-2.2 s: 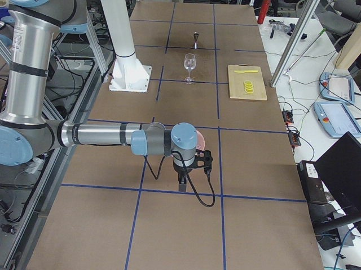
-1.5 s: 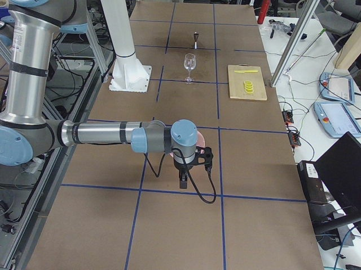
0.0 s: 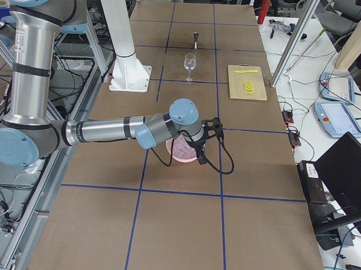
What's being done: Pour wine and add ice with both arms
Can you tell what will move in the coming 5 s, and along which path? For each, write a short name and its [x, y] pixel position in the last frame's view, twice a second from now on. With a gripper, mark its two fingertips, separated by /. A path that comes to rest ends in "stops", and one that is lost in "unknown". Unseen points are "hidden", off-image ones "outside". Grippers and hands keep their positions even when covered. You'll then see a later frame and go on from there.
robot's left gripper: outside outside [213, 8]/[209, 12] [205, 19]/[202, 24] [199, 26]/[197, 32] [197, 31]/[195, 36] [197, 36]/[195, 41] [197, 39]/[196, 44] stops
robot's right gripper: [200, 142]/[204, 160] [203, 139]/[207, 157] [205, 139]/[210, 156] [203, 142]/[209, 159] [202, 143]/[208, 160] [202, 143]/[208, 161] stops

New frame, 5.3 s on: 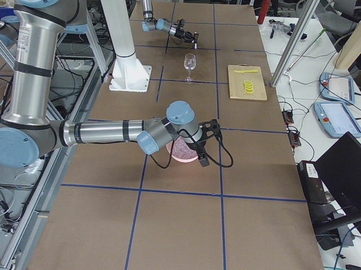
steel jigger: [196, 40] [196, 40] [196, 40] [196, 39] [196, 36] [196, 34] [196, 35] [196, 39] [196, 44] [196, 46] [195, 48]
robot's left gripper: [196, 40]/[196, 43] [196, 41]/[196, 43] [196, 41]/[196, 42] [196, 40]/[196, 41] [196, 35]/[196, 36] [197, 34]/[196, 36] [197, 34]/[196, 35] [198, 36]/[197, 38] [198, 43]/[197, 45] [196, 48]/[195, 50] [195, 51]/[194, 53]

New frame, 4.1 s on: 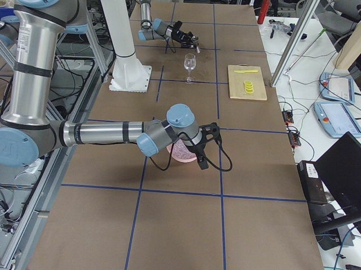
steel jigger: [196, 45] [196, 47] [195, 48] [195, 48] [196, 45] [196, 44] [196, 42] [196, 40] [196, 39] [198, 38] [198, 36]
robot's left gripper: [198, 44]/[196, 47] [196, 49]/[194, 51] [195, 51]/[194, 53] [197, 47]/[196, 50] [198, 44]/[196, 47] [197, 42]/[196, 45] [197, 39]/[196, 42] [197, 38]/[197, 41] [197, 37]/[197, 40] [199, 37]/[198, 40] [200, 35]/[200, 38]
robot's right gripper: [202, 149]/[206, 166] [201, 150]/[206, 168] [201, 150]/[206, 168] [202, 150]/[206, 168] [201, 152]/[205, 170] [201, 153]/[204, 171] [201, 156]/[203, 174] [201, 158]/[203, 176] stops

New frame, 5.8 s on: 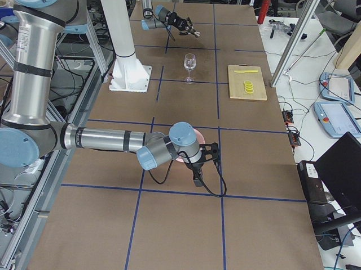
steel jigger: [193, 32] [193, 32] [193, 32] [194, 34] [195, 35] [195, 37] [196, 37] [195, 38] [194, 39] stops
robot's left gripper: [195, 32]/[193, 34] [191, 33]/[190, 35] [194, 33]/[192, 35] [196, 33]/[195, 35] [196, 37]/[195, 38] [196, 37]/[195, 39] [196, 37]/[196, 38] [196, 39]/[195, 40] [195, 40]/[194, 41] [194, 41]/[193, 42] [193, 42]/[192, 43]

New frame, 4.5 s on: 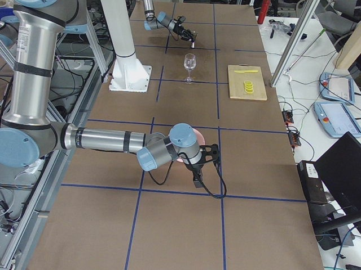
robot's left gripper: [194, 41]/[193, 42] [193, 42]/[192, 43] [193, 42]/[192, 43] [194, 41]/[191, 44] [194, 36]/[190, 42] [196, 29]/[192, 35] [200, 24]/[195, 30] [215, 15]/[209, 23] outside/[222, 8] outside outside

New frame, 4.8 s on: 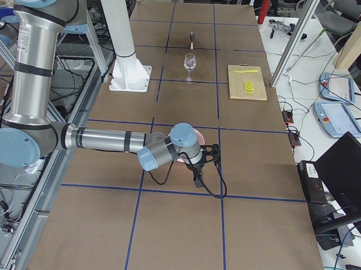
clear ice cube: hidden hidden [188, 147] [188, 147] [188, 147] [188, 147] [188, 147] [188, 147] [194, 133] [200, 116] [204, 106]
robot's right gripper: [200, 166]/[202, 184] [202, 162]/[203, 181] [204, 137]/[205, 154] [199, 130]/[199, 144] [191, 134]/[193, 146] [188, 137]/[190, 146] [187, 138]/[189, 146] [187, 141]/[189, 148] [188, 141]/[189, 145] [198, 118]/[199, 122] [204, 80]/[205, 84]

